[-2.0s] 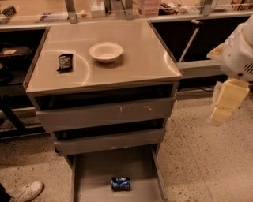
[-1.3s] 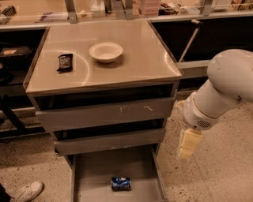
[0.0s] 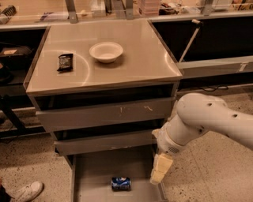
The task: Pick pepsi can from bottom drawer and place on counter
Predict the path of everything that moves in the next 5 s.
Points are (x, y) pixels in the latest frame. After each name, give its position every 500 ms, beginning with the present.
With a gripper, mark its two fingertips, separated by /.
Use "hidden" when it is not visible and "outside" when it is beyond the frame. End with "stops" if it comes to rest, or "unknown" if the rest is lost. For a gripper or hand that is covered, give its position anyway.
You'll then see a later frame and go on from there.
robot gripper: (154, 183)/(153, 133) (149, 187)/(149, 139) (145, 190)/(146, 146) (140, 194)/(142, 153) (137, 195)/(140, 158) (135, 196)/(138, 161) (132, 194)/(134, 161) (127, 192)/(129, 162) (124, 193)/(128, 164) (123, 194)/(128, 166) (122, 195)/(128, 168)

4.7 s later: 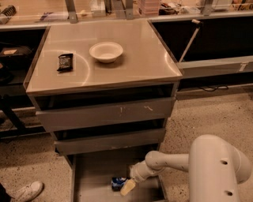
blue pepsi can: (121, 184) (121, 184) (121, 184) (121, 184) (121, 184) (120, 184) (119, 187) (119, 188) (119, 186) (122, 184) (127, 180)
robot gripper: (123, 194)/(128, 167) (122, 195)/(128, 168) (121, 196)/(126, 170) (119, 194)/(123, 168) (117, 193)/(120, 167) (116, 196)/(119, 171) (115, 192)/(117, 177) (114, 193)/(116, 179) (115, 192)/(117, 178) (117, 190)/(119, 176) (121, 185)/(124, 172)

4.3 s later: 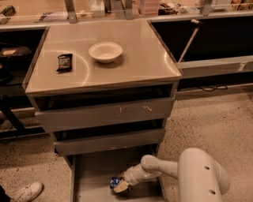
blue pepsi can: (120, 185) (125, 181) (128, 175) (130, 174) (135, 170) (141, 164) (144, 157) (147, 150) (150, 138) (153, 128) (153, 120)
robot gripper: (115, 191)/(118, 177) (119, 187)/(122, 173) (122, 181)/(125, 168) (123, 179)/(127, 166) (128, 176)/(131, 162) (133, 170)/(137, 155) (136, 163)/(140, 148) (138, 156)/(143, 140) (141, 145)/(146, 128) (144, 134)/(148, 118) (144, 127)/(149, 109)

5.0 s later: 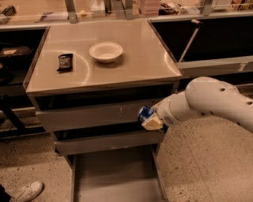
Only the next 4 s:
blue pepsi can: (153, 120) (158, 95) (160, 73) (157, 56) (152, 49) (147, 46) (145, 50) (143, 53) (143, 54)
robot gripper: (144, 127)/(149, 109) (148, 102)/(154, 85) (149, 80)/(155, 63) (147, 64)/(152, 47) (142, 56)/(147, 41) (139, 52)/(143, 38) (137, 56)/(141, 42) (135, 59)/(139, 45) (134, 61)/(139, 46)

